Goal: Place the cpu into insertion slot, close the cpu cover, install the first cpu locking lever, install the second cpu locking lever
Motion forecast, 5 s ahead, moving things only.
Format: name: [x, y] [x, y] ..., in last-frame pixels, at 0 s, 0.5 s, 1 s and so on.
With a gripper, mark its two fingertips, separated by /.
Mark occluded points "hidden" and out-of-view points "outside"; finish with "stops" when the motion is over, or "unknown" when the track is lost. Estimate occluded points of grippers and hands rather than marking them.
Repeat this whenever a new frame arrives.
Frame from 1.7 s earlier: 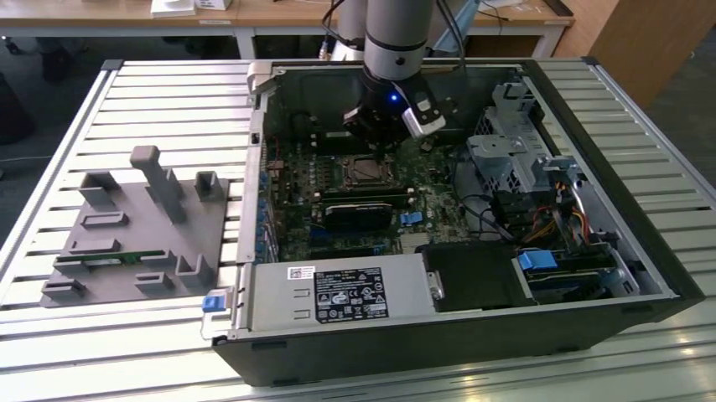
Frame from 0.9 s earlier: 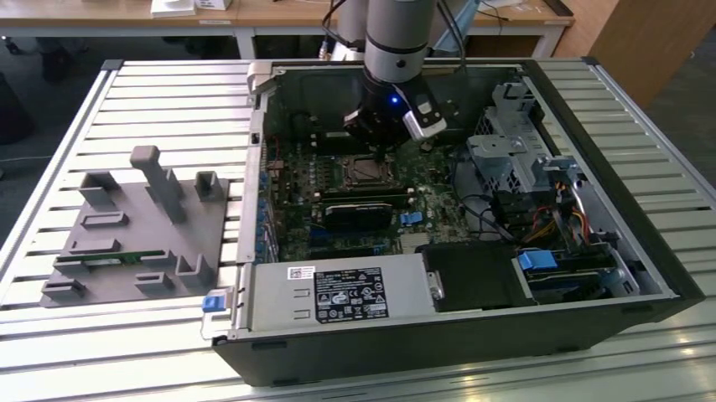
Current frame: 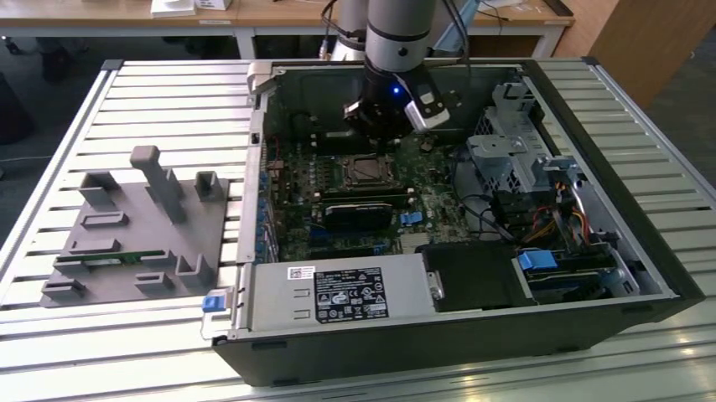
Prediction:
metal cpu locking lever: [381, 152] [381, 152] [381, 152] [381, 152] [382, 154] [383, 156] [384, 159] [384, 162] [384, 166] [384, 170] [382, 173]
gripper: [380, 158]/[379, 158] [381, 152]/[380, 152] [381, 152]/[381, 152] [382, 156]/[381, 156] [383, 161]/[382, 161] [382, 161]/[382, 161] [382, 161]/[382, 161] [383, 166]/[382, 166] [384, 171]/[383, 171] [385, 176]/[384, 176] [380, 179]/[380, 179]

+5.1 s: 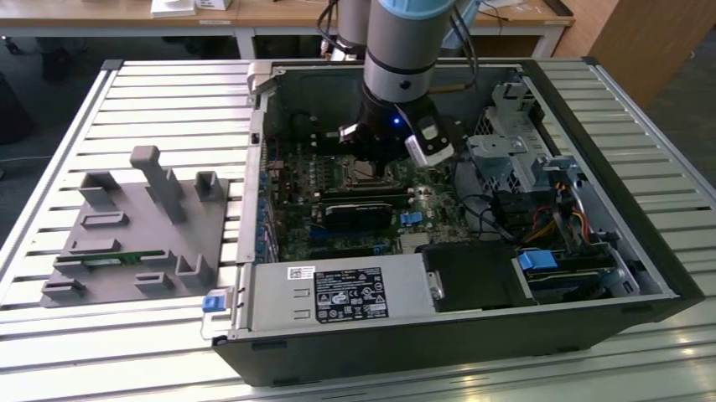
metal cpu locking lever: [381, 173] [379, 174] [377, 176] [374, 177] [374, 180] [372, 181] stops
gripper: [379, 179]/[379, 179] [374, 181]/[374, 181] [370, 184]/[369, 184] [366, 186]/[366, 186] [365, 189]/[365, 189] [363, 191]/[363, 191] [361, 192]/[360, 192] [360, 191]/[359, 191] [359, 193]/[359, 193] stops

